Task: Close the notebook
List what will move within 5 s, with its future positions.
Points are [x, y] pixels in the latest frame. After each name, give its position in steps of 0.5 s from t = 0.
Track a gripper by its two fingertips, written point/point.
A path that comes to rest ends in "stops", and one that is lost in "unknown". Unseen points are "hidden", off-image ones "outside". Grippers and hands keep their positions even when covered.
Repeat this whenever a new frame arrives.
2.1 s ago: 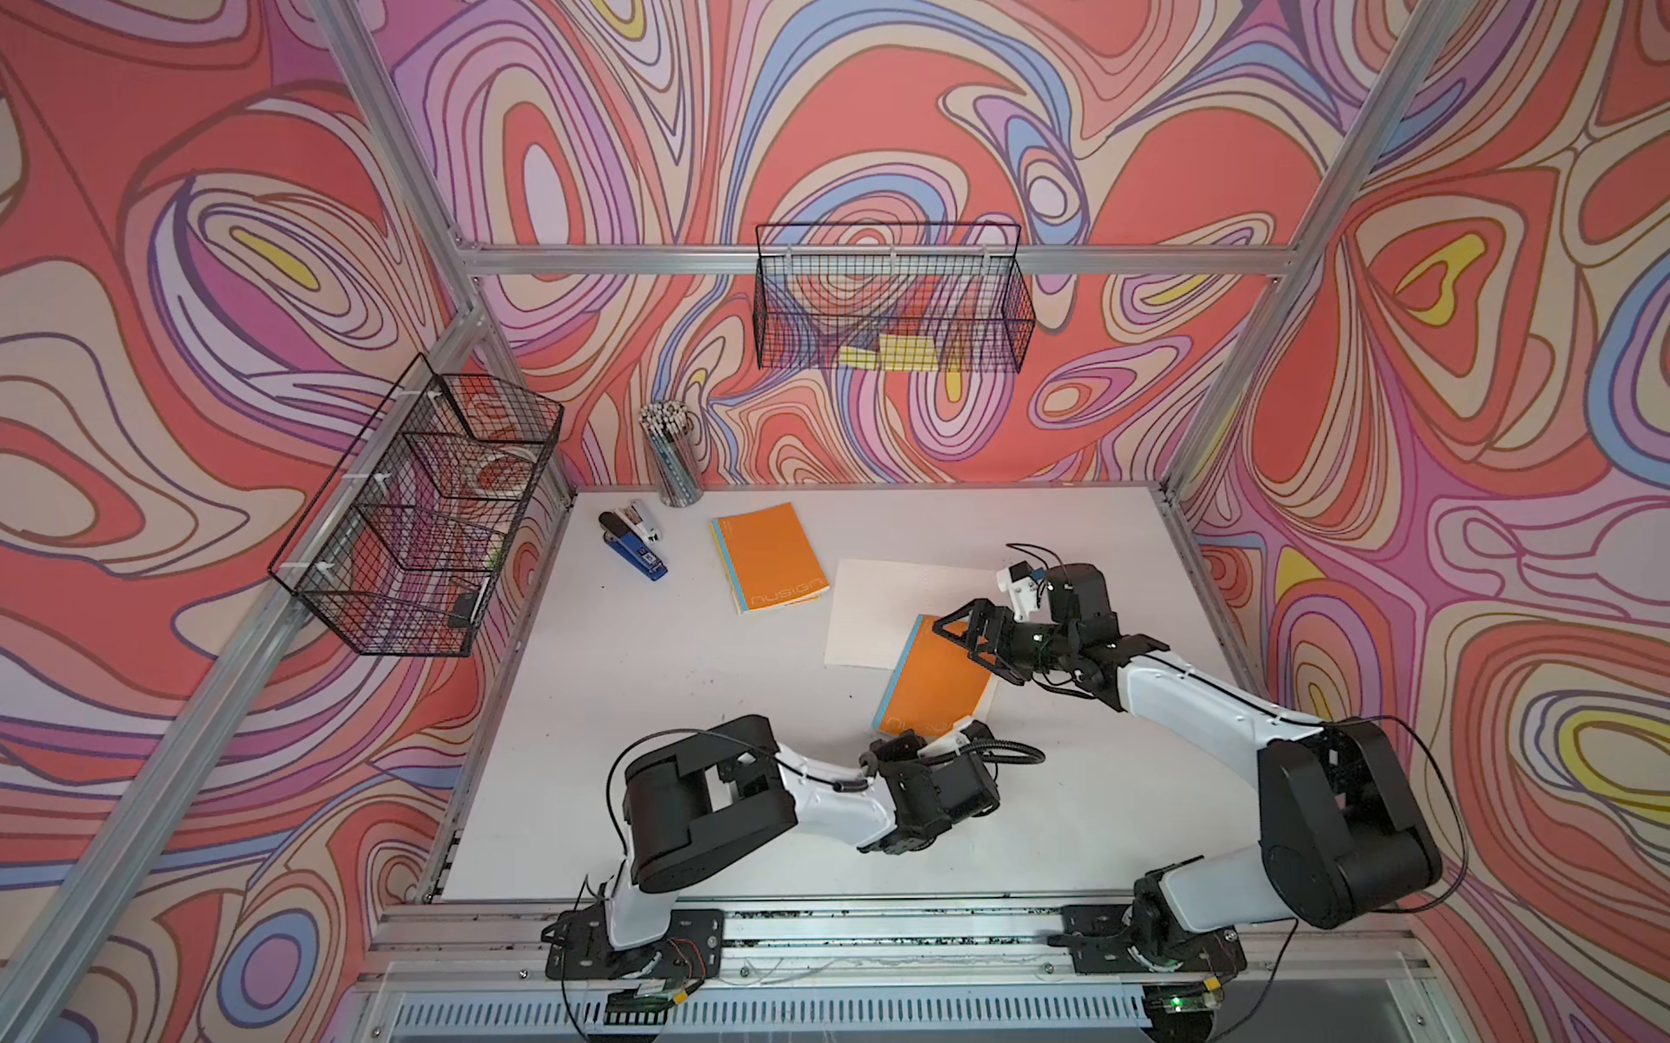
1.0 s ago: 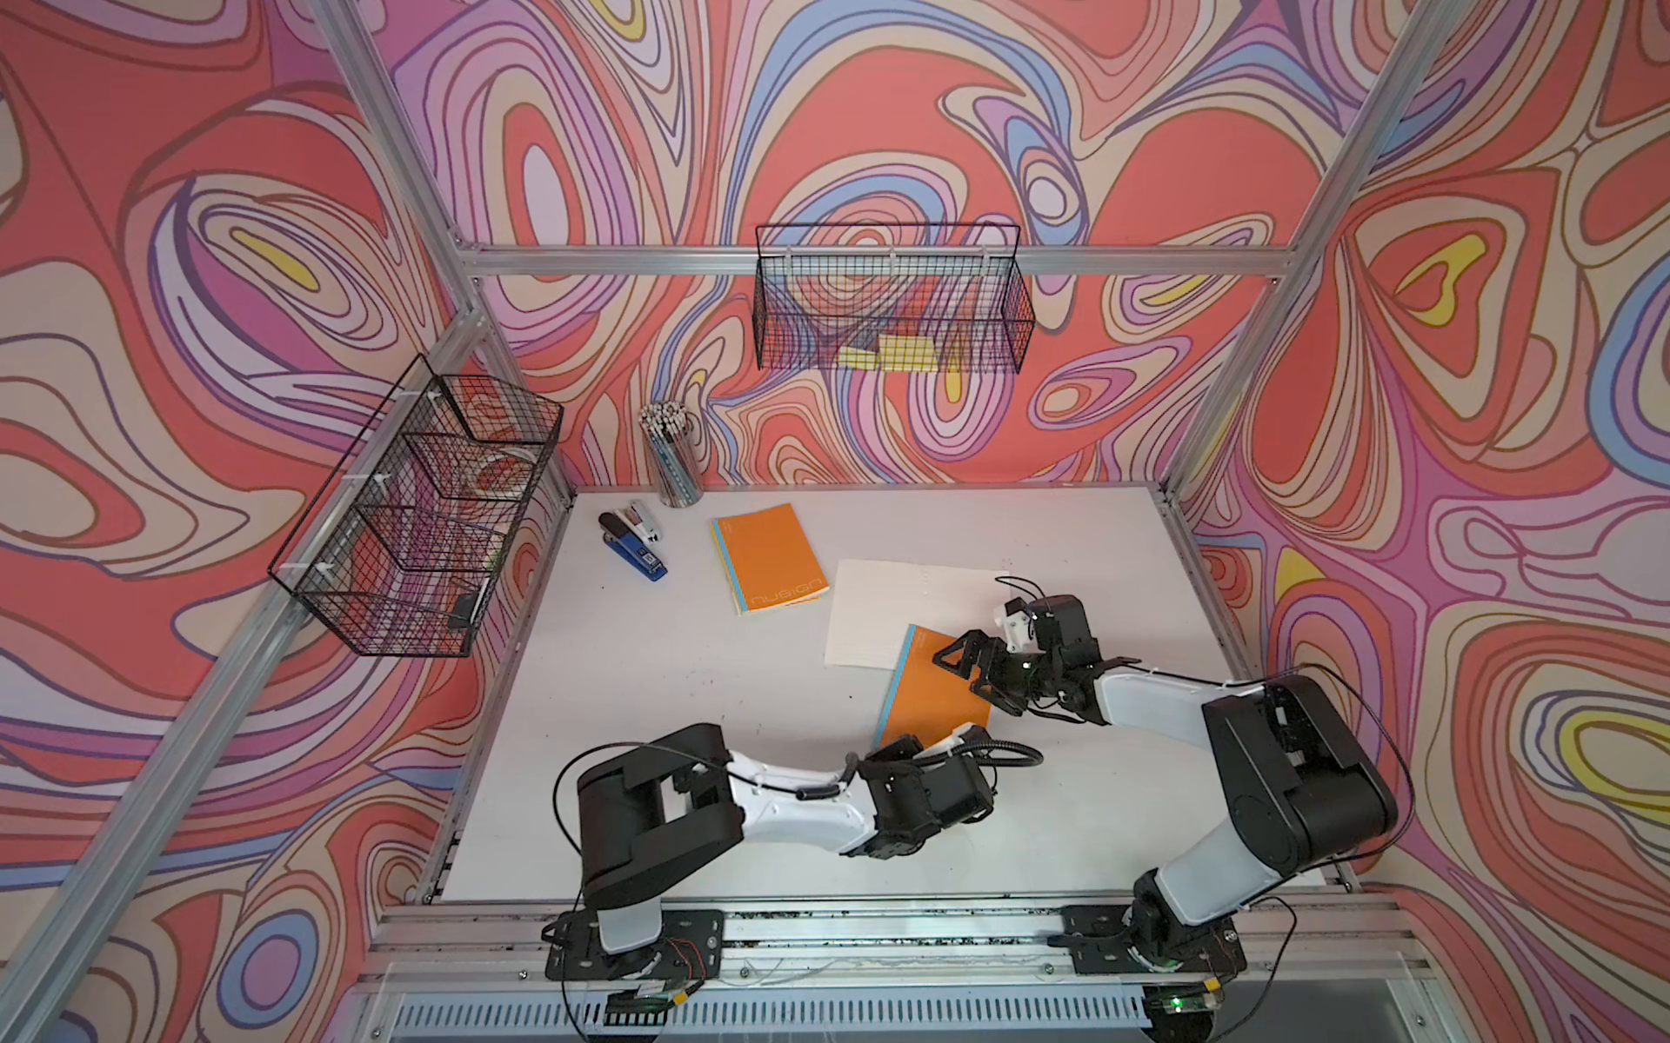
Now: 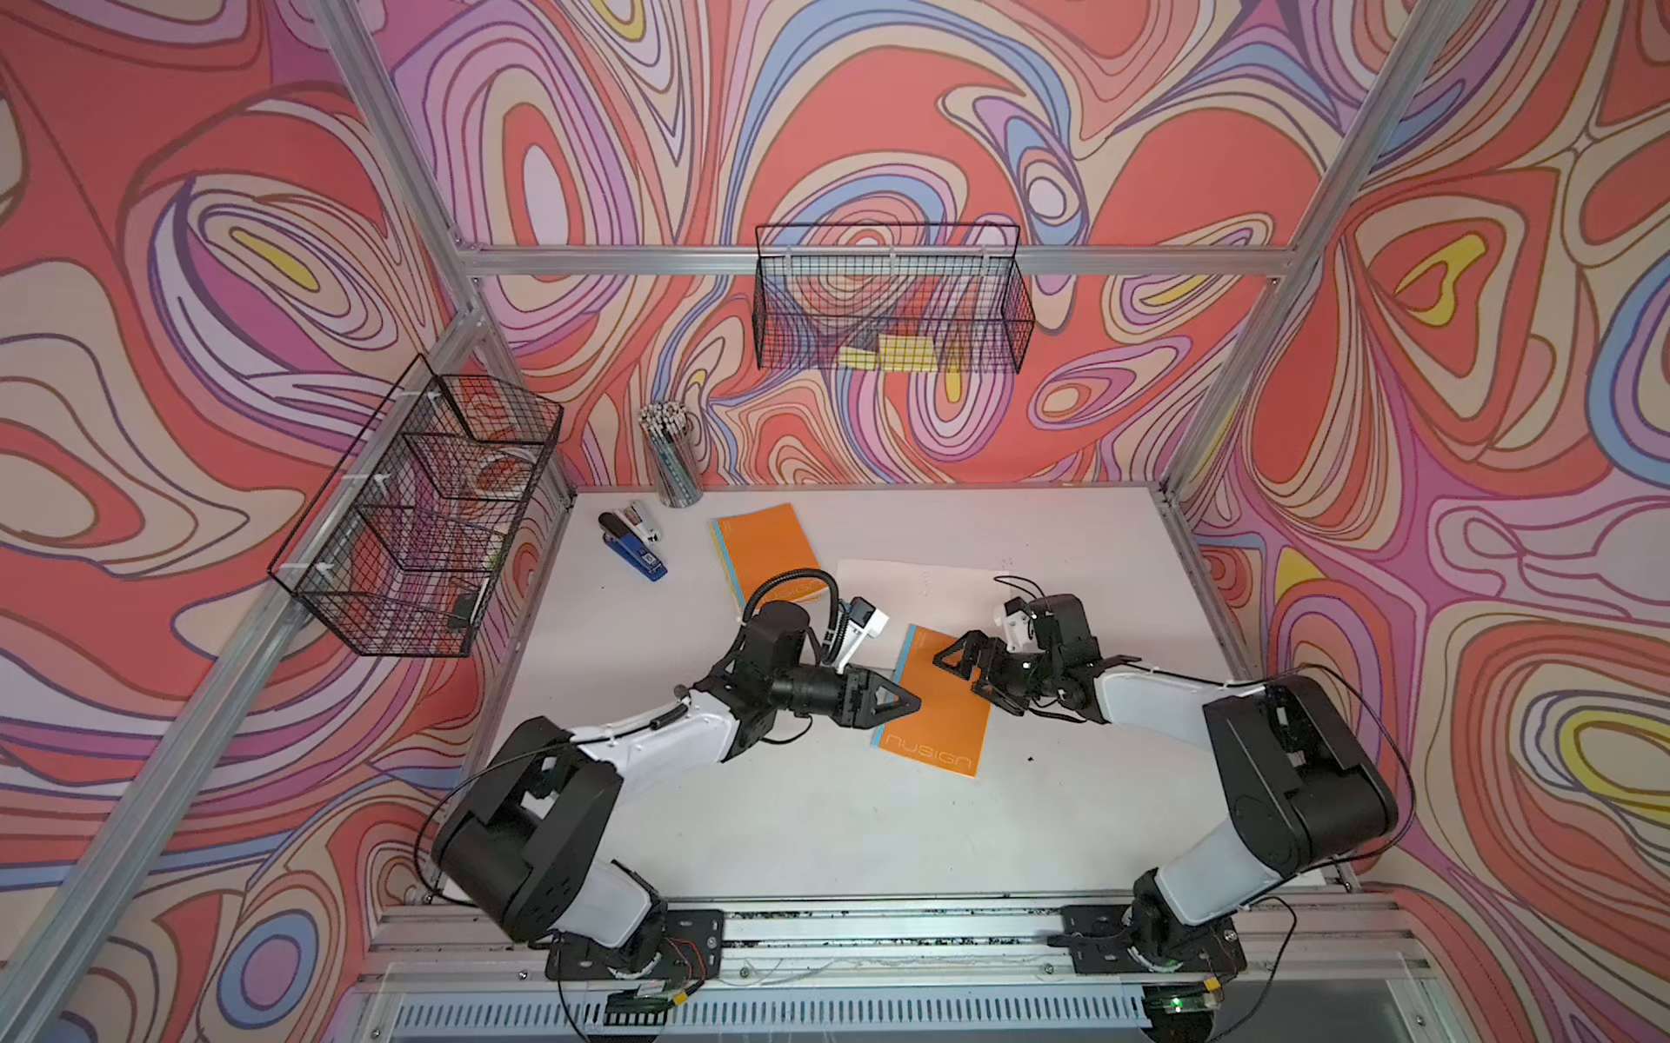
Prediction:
orange notebook with blue spine: [937, 699] [937, 699] [937, 699] [937, 699] [937, 699] [937, 699] [937, 699] [937, 699] [937, 670] [887, 592] [834, 529]
robot's left gripper: [910, 701]/[919, 706] [929, 671]/[930, 668] [896, 662]/[899, 656] [880, 678]/[889, 674] [871, 690]/[883, 685] [871, 687]/[883, 682] [895, 681]/[906, 677] [901, 687]/[902, 687] [901, 657]/[903, 656] [846, 584]/[848, 583] [791, 529]/[792, 528]

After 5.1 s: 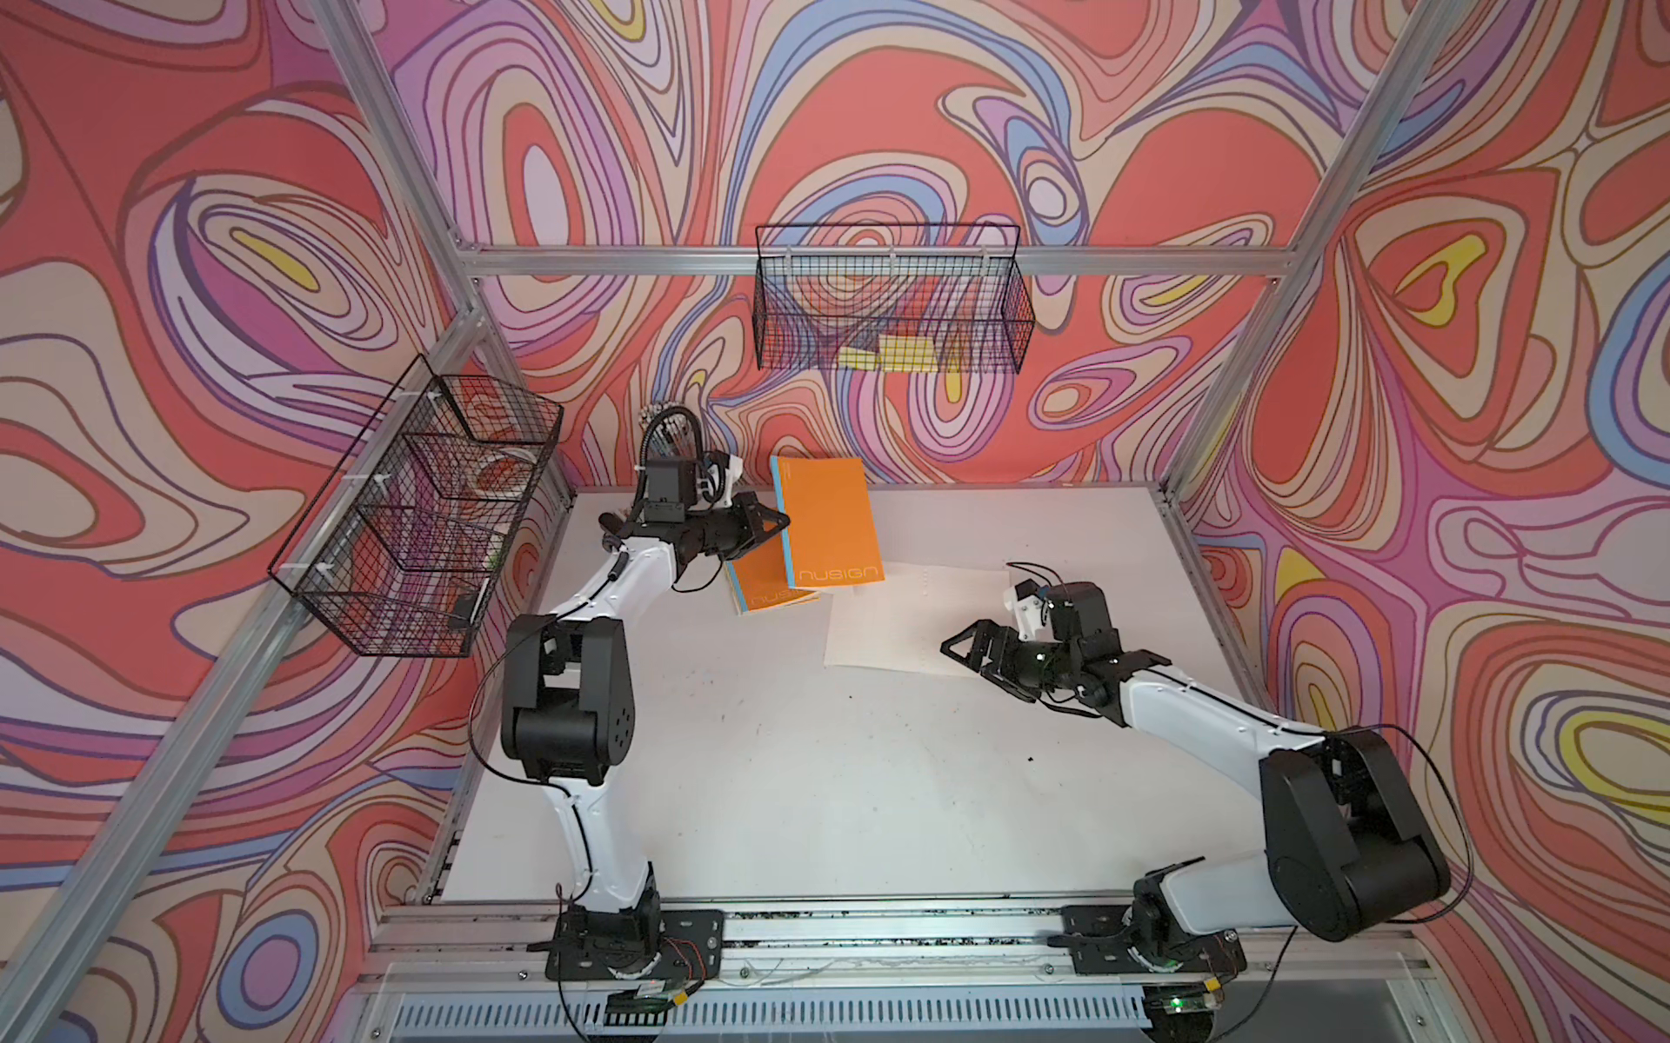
orange notebook with blue spine: [827, 521] [798, 514] [785, 535] [776, 552] stops
robot's left gripper: [787, 521]/[788, 520] [759, 515]/[760, 514] [750, 537]/[752, 536] [738, 555]/[740, 554] [734, 559]/[735, 558] [726, 562]/[731, 560] [716, 564]/[724, 560] [716, 556]/[726, 552] [723, 554]/[736, 547] [764, 594]/[789, 587] [822, 695]/[849, 687]

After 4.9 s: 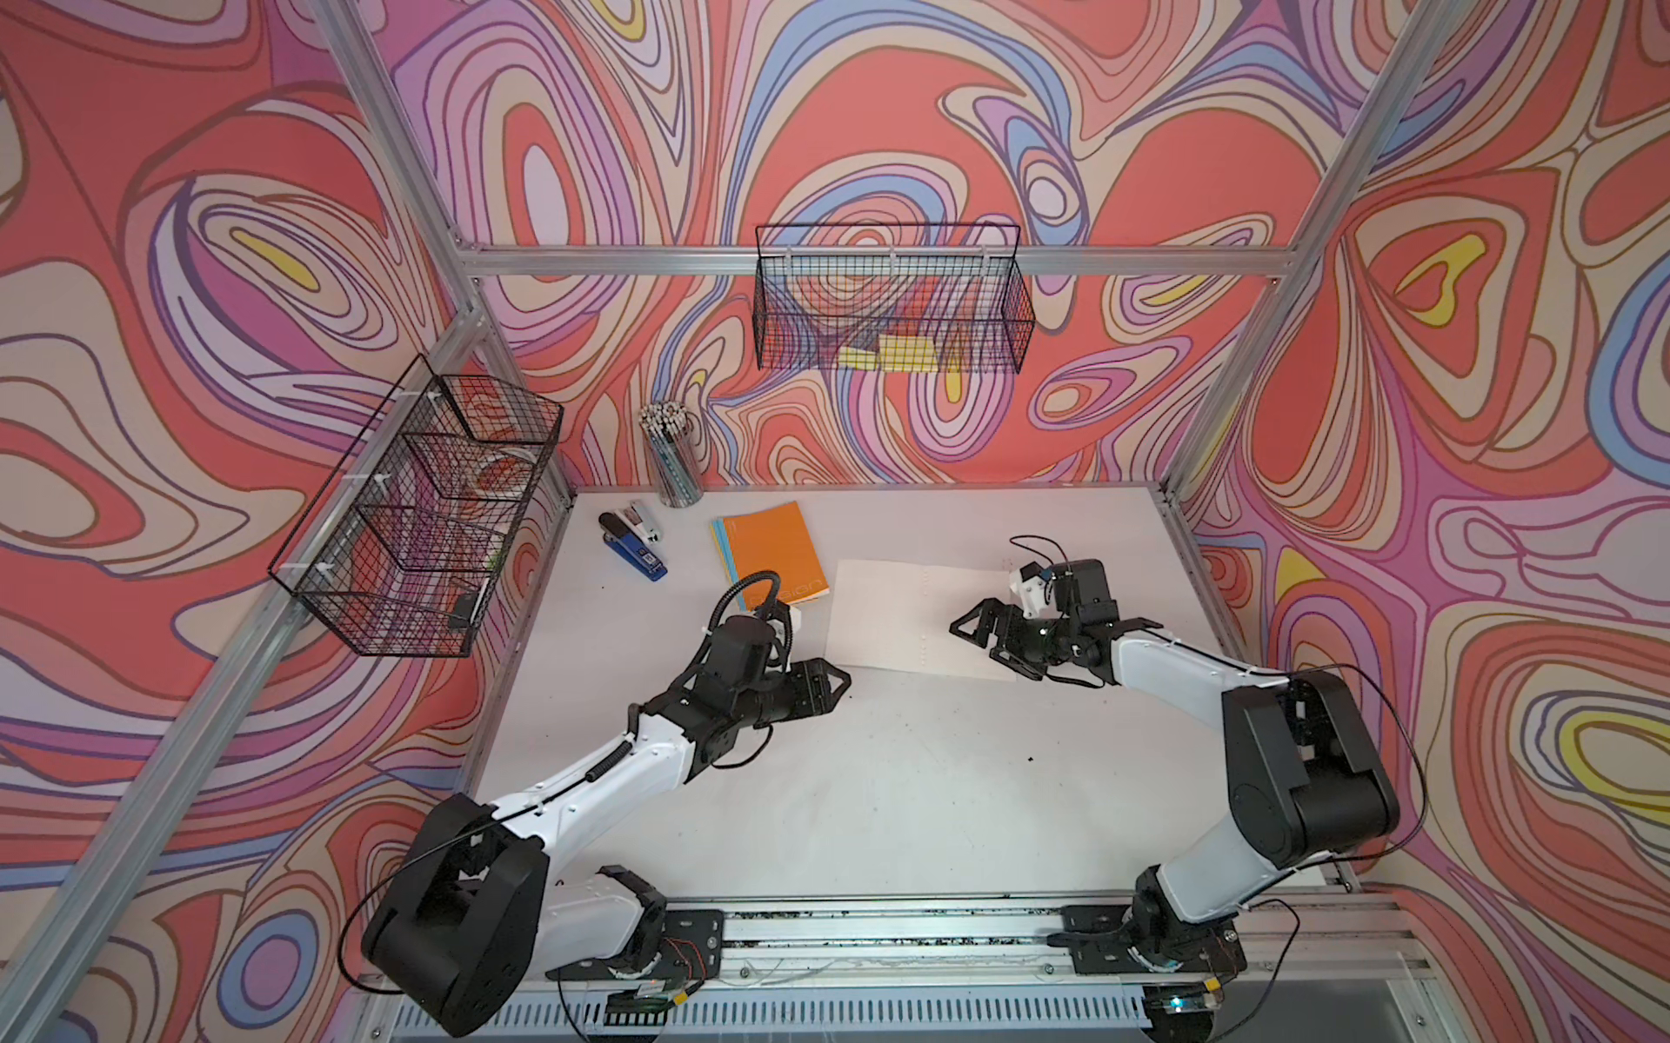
green notebook with white pages: [921, 618] [921, 618] [921, 618] [921, 618] [921, 618] [921, 618] [925, 616] [946, 619] [971, 628] [981, 636] [945, 639]
robot's left gripper: [820, 686]/[848, 679] [846, 694]/[861, 680] [862, 690]/[874, 672] [873, 677]/[884, 659] [872, 680]/[881, 662] [877, 670]/[884, 653] [882, 658]/[883, 657] [903, 654]/[904, 654] [929, 667]/[929, 666] [936, 670]/[937, 670] [889, 642]/[890, 642]
robot's right gripper: [952, 628]/[990, 653] [957, 616]/[995, 641] [959, 620]/[997, 645] [959, 624]/[996, 651] [959, 628]/[996, 656] [960, 632]/[996, 659] [961, 633]/[997, 661] [968, 626]/[1005, 653] [977, 615]/[1015, 642] [989, 605]/[1027, 633] [994, 601]/[1032, 629]

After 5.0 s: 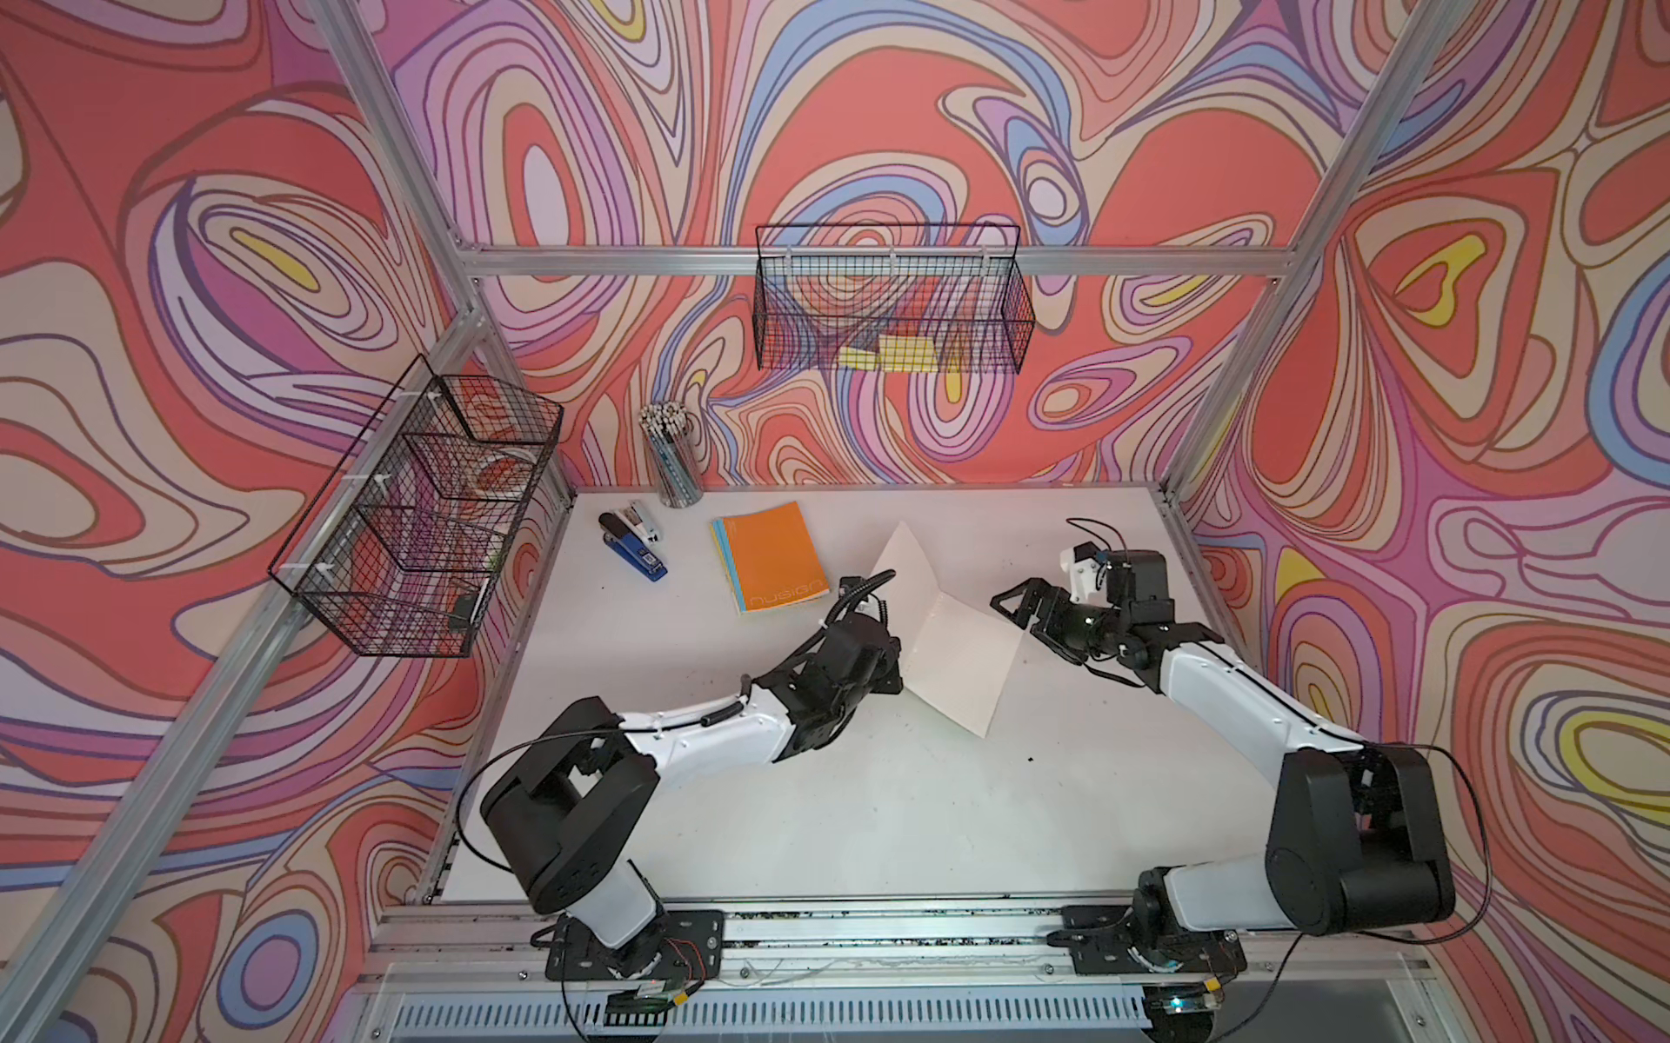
green notebook with white pages: [945, 639] [916, 657] [937, 654] [937, 666] [939, 673] [941, 677] [949, 687] stops
robot's left gripper: [889, 642]/[890, 642] [865, 664]/[867, 665] [902, 700]/[903, 701] [917, 716]/[918, 718] [921, 719]/[922, 720] [921, 716]/[926, 725] [933, 729]/[943, 749] [940, 722]/[953, 746] [934, 730]/[951, 766] [944, 728]/[967, 776] [824, 614]/[864, 626]
robot's right gripper: [994, 601]/[1032, 629] [994, 599]/[1032, 627] [994, 583]/[1032, 610] [989, 579]/[1022, 608] [944, 609]/[977, 637] [944, 637]/[980, 666] [941, 644]/[977, 672] stops

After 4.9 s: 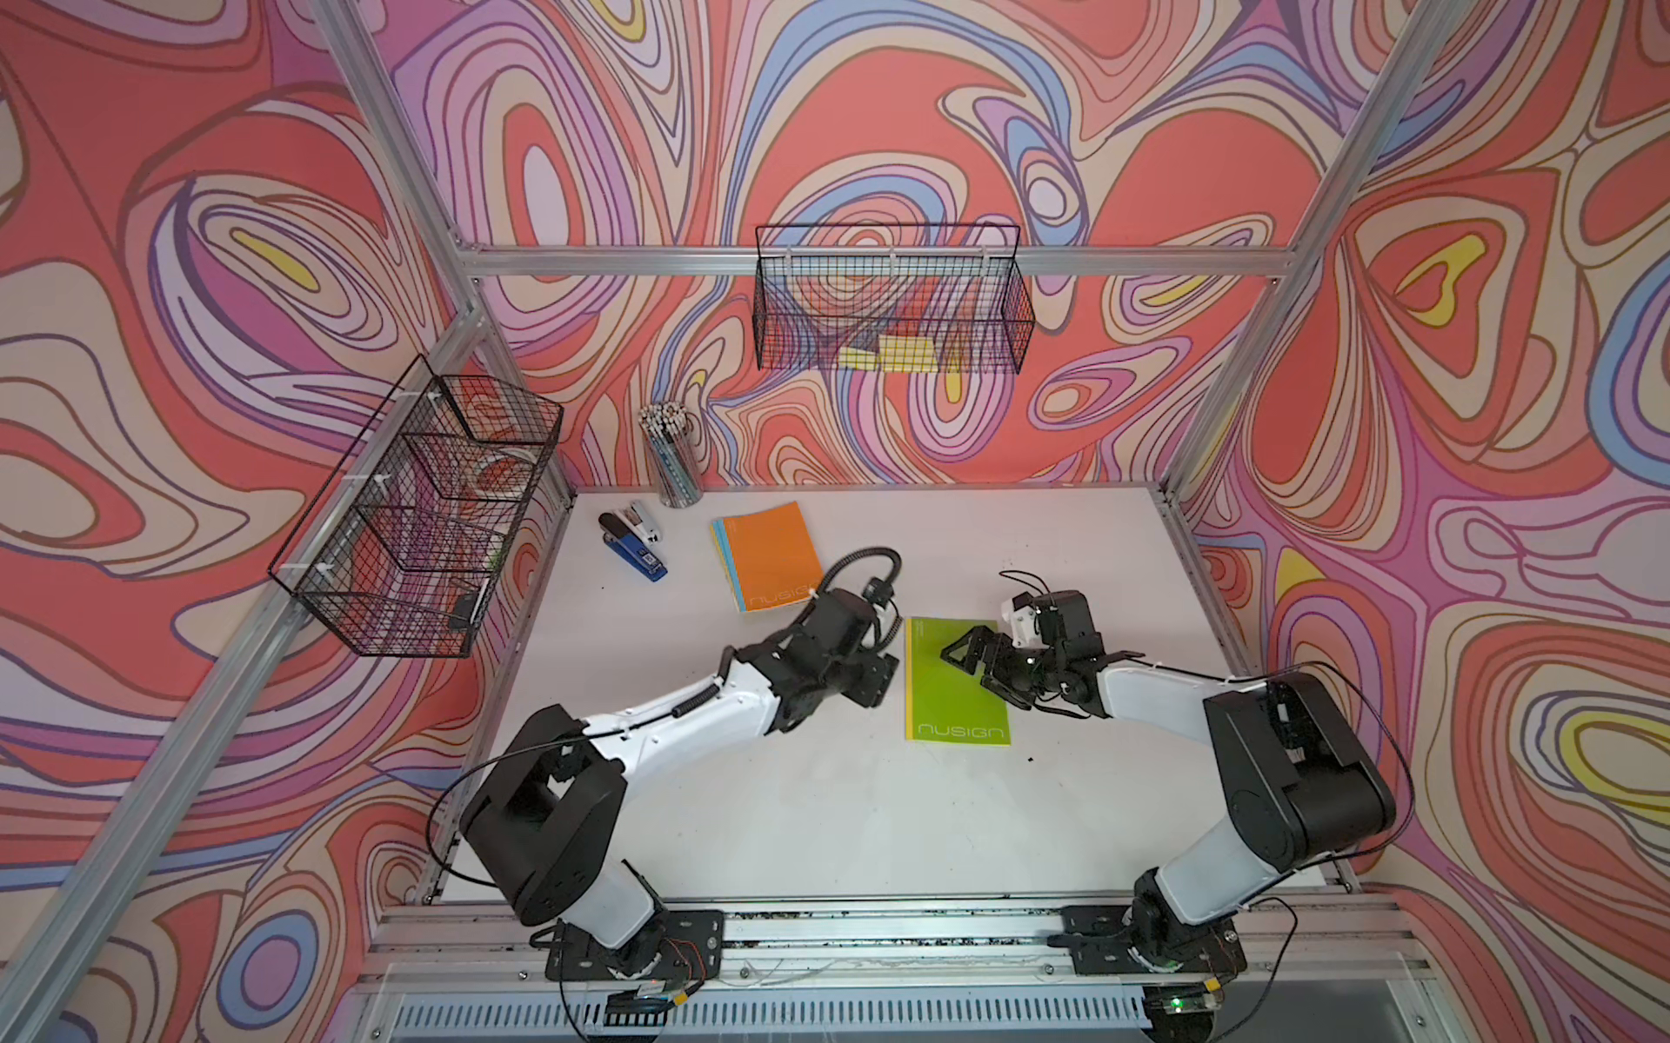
green notebook with white pages: [958, 681] [958, 681] [958, 681] [958, 681] [951, 676] [948, 671] [949, 670] [914, 622] [862, 563] [799, 518] [789, 536]
robot's left gripper: [856, 646]/[893, 666] [784, 624]/[819, 618] [848, 659]/[870, 646] [888, 669]/[906, 655] [903, 679]/[922, 663] [918, 676]/[924, 670] [923, 673]/[925, 671] [883, 615]/[885, 613] [833, 558]/[835, 556] [769, 516]/[771, 514] [764, 536]/[766, 534]

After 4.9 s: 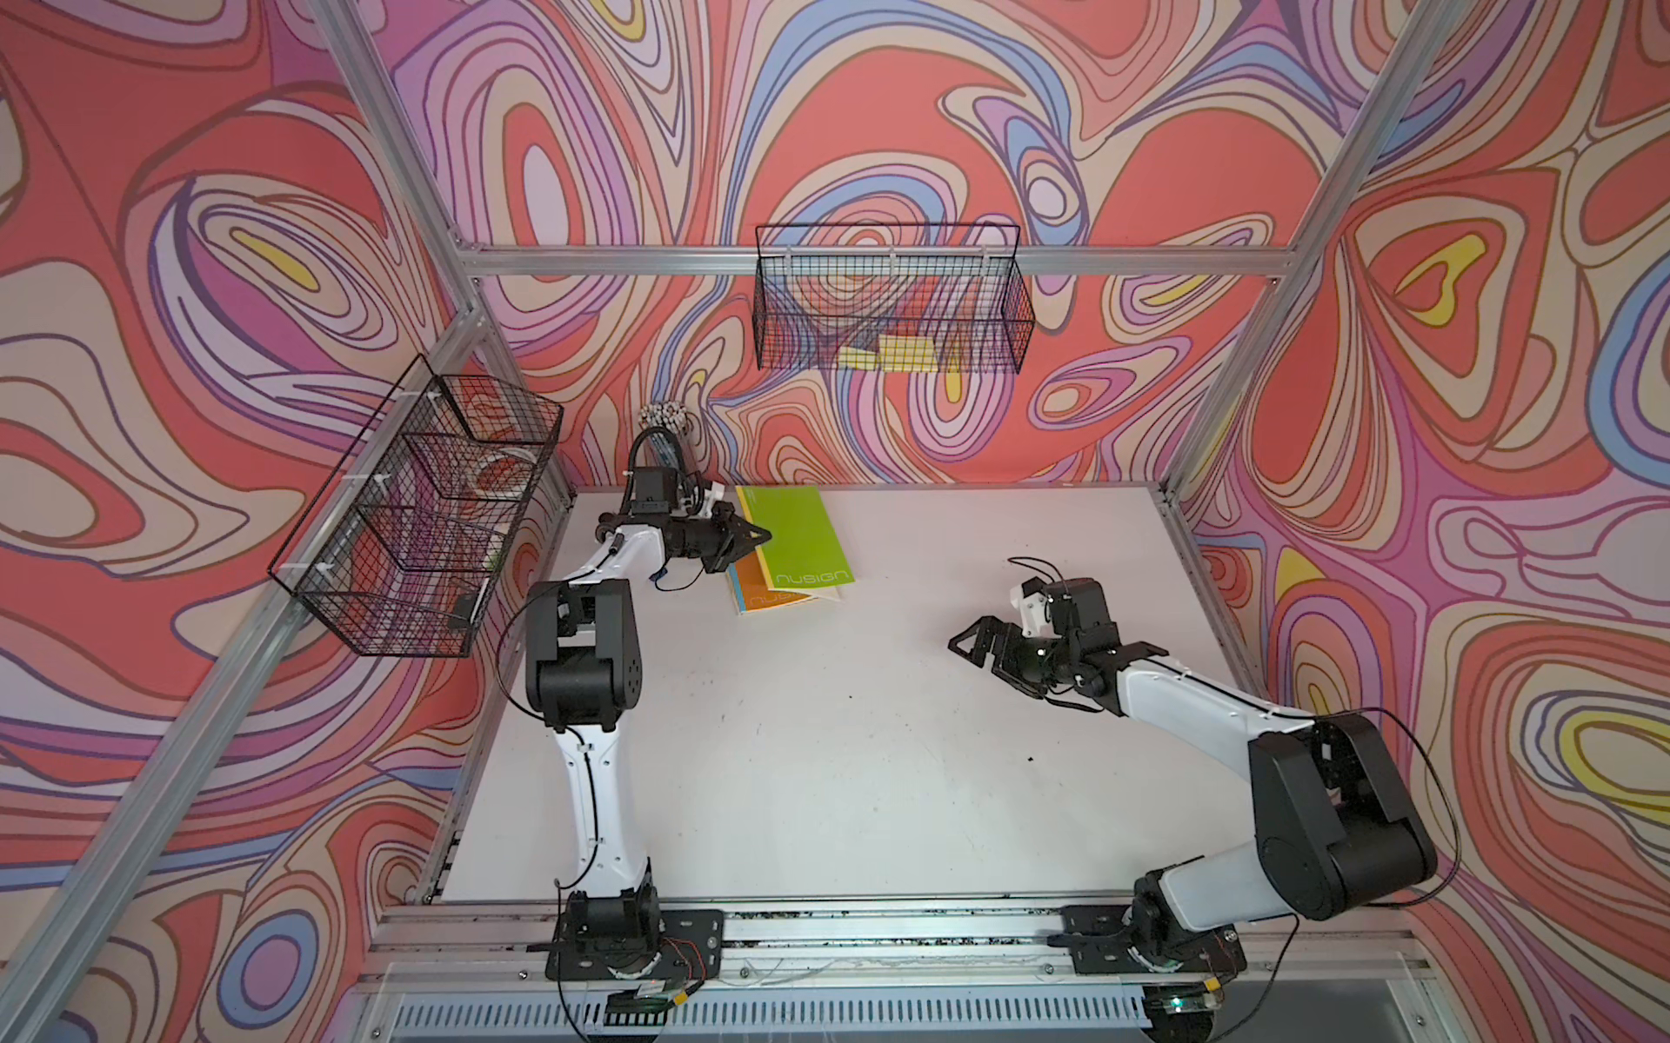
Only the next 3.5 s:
robot's left gripper: [769, 538]/[770, 535] [755, 533]/[757, 531] [747, 555]/[749, 554] [734, 561]/[744, 554] [706, 560]/[726, 549] [694, 539]/[747, 522] [715, 642]/[761, 627] [640, 673]/[703, 665]
robot's right gripper: [950, 644]/[992, 669] [951, 645]/[992, 669] [951, 643]/[993, 668] [951, 644]/[993, 668] [953, 637]/[996, 661] [973, 594]/[1017, 612] [992, 603]/[1038, 617] [1055, 625]/[1120, 634]

